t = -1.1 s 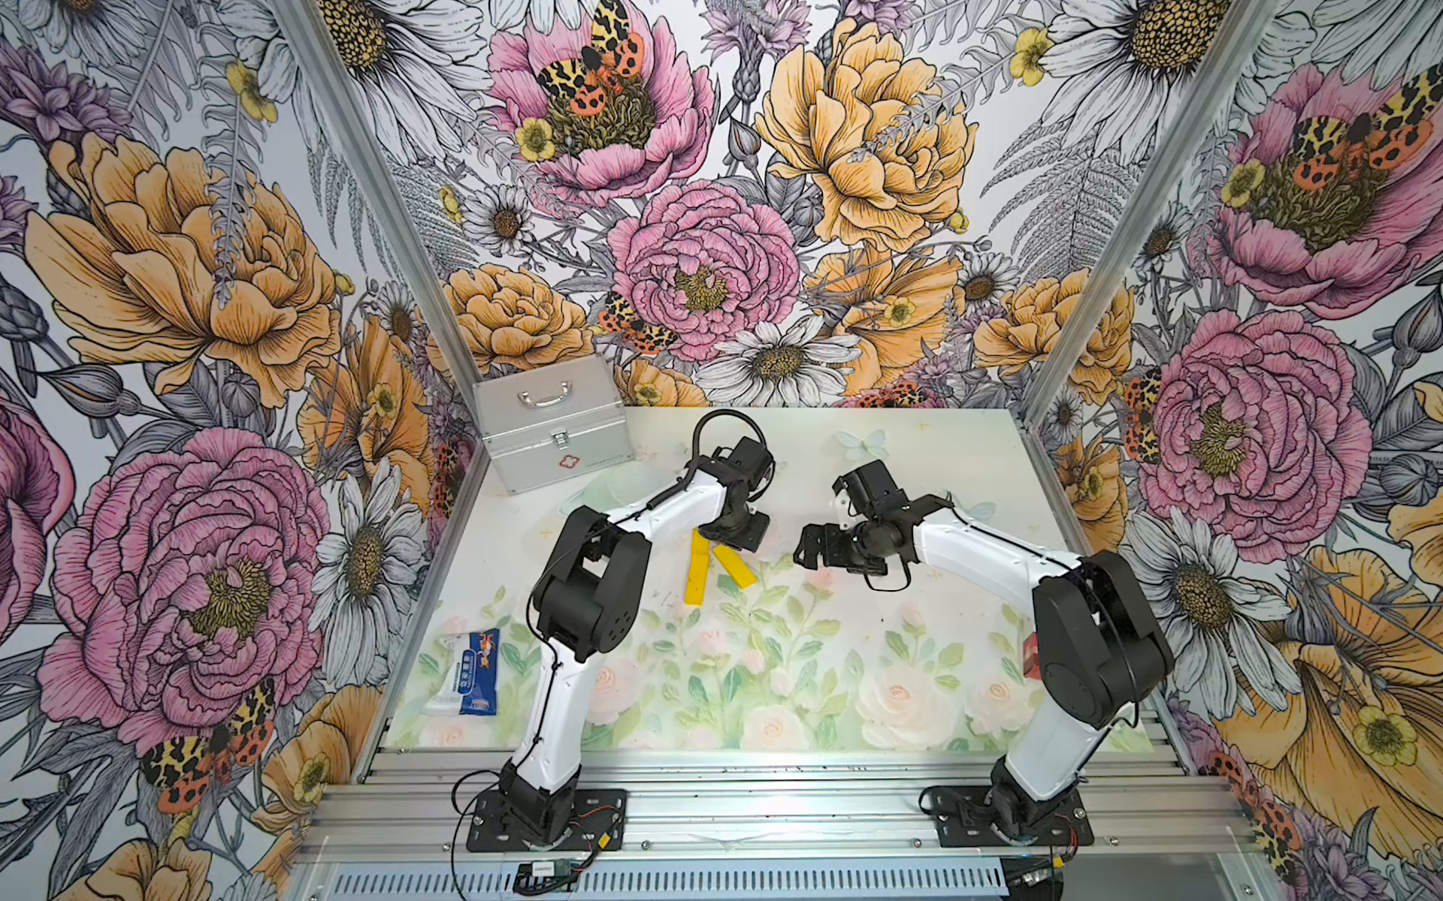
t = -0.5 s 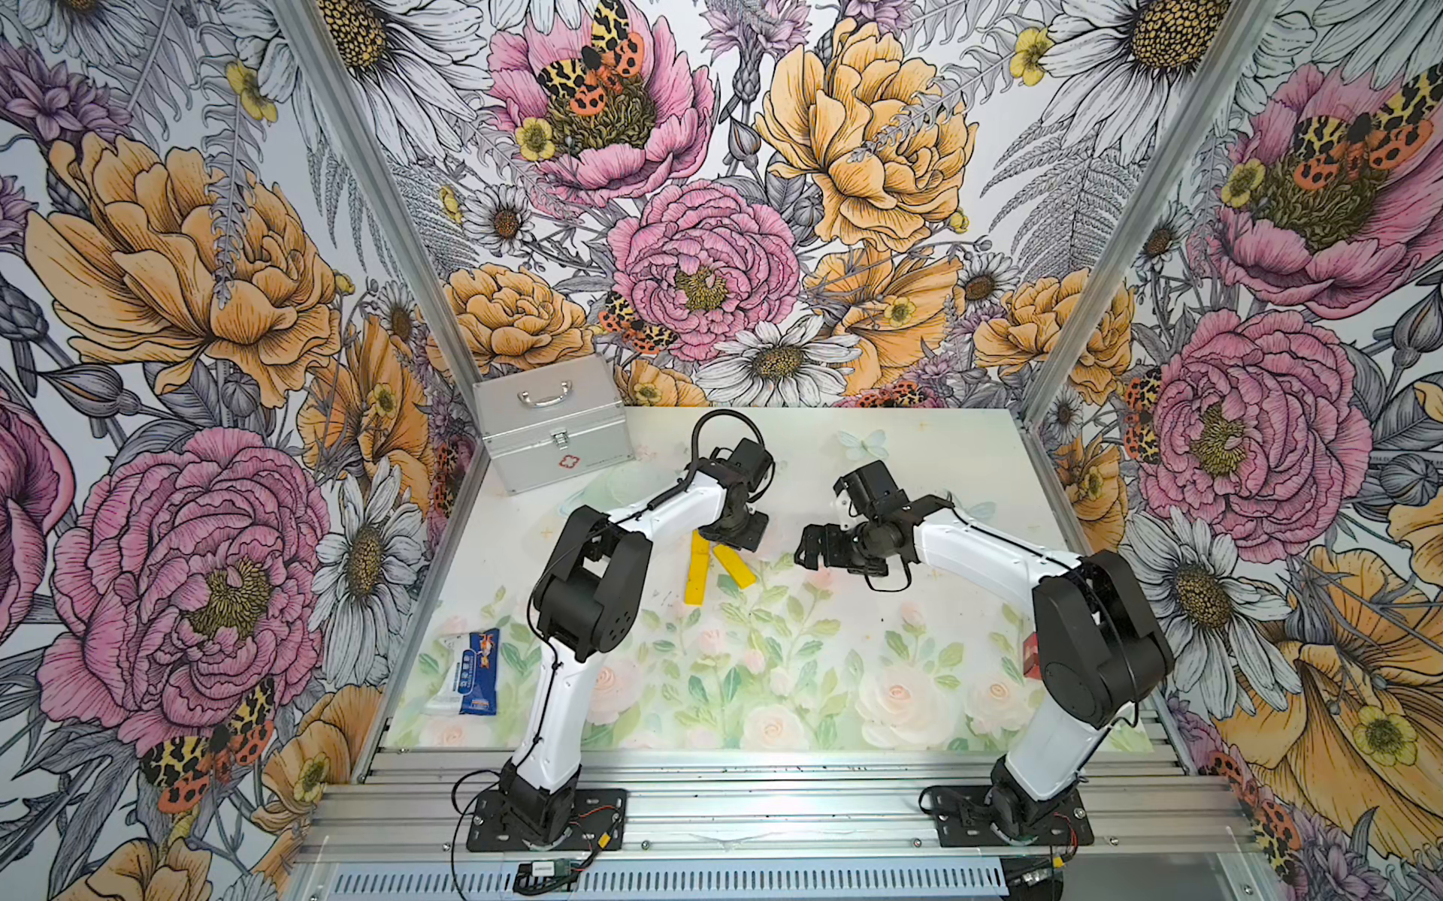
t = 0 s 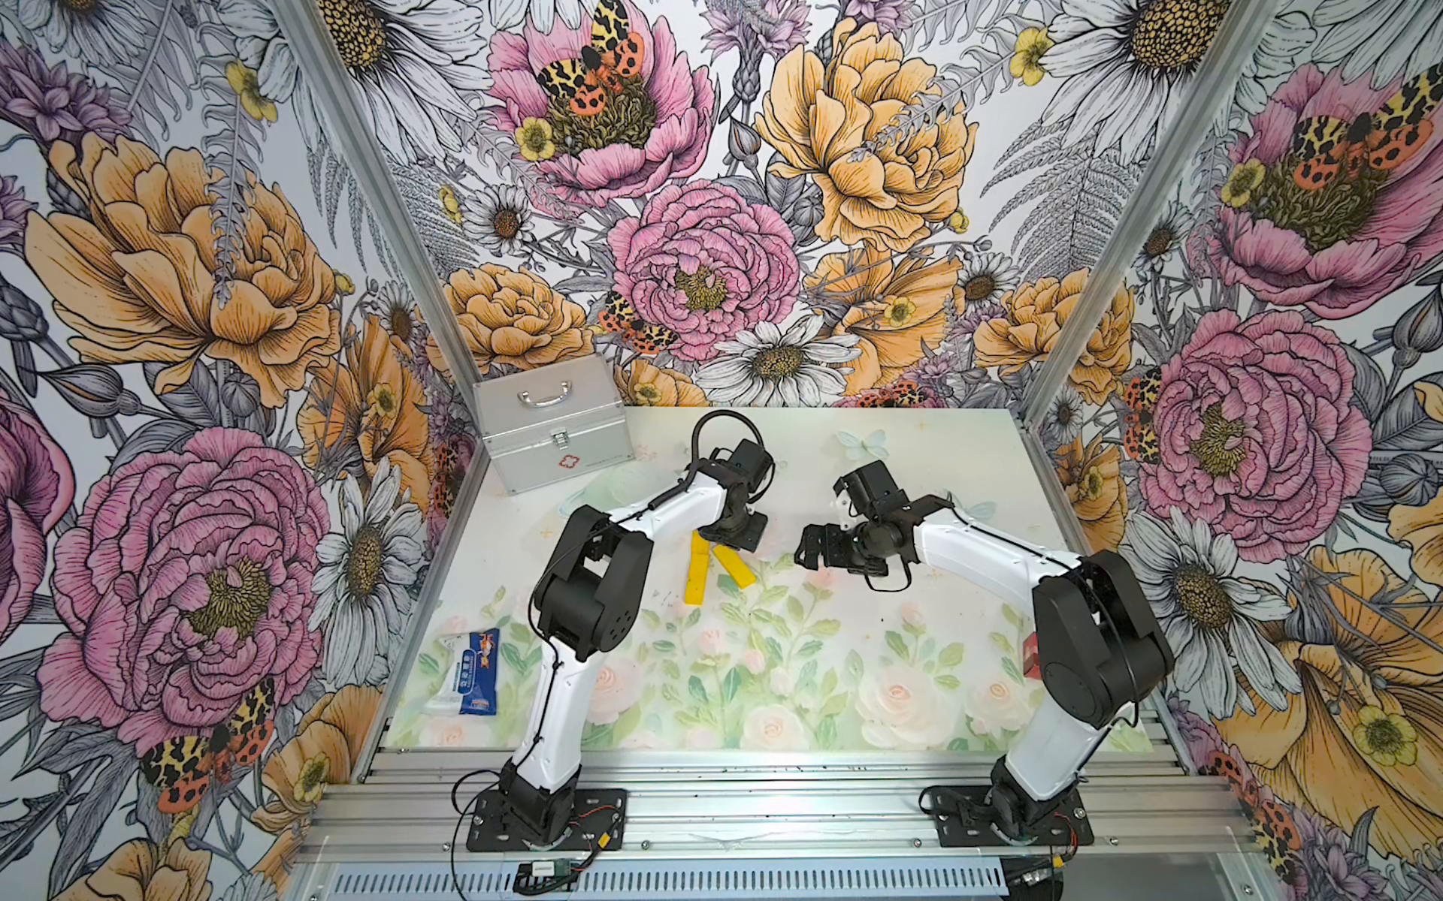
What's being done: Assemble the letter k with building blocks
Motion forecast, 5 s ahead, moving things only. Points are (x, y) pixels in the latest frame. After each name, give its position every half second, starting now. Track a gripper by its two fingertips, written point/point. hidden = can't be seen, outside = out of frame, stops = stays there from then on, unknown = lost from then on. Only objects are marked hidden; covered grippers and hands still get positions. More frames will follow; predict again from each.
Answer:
left gripper: (749, 550)/(726, 541) (746, 554)/(724, 545) (745, 553)/(723, 544) (738, 533)/(733, 509) (684, 535)/(681, 499) (612, 558)/(593, 518) stops
right gripper: (796, 561)/(805, 532) (796, 561)/(805, 532) (796, 561)/(805, 532) (792, 560)/(801, 530) (827, 554)/(830, 526) (883, 546)/(877, 521) (913, 551)/(910, 522) (929, 564)/(933, 533) (932, 560)/(941, 523) stops

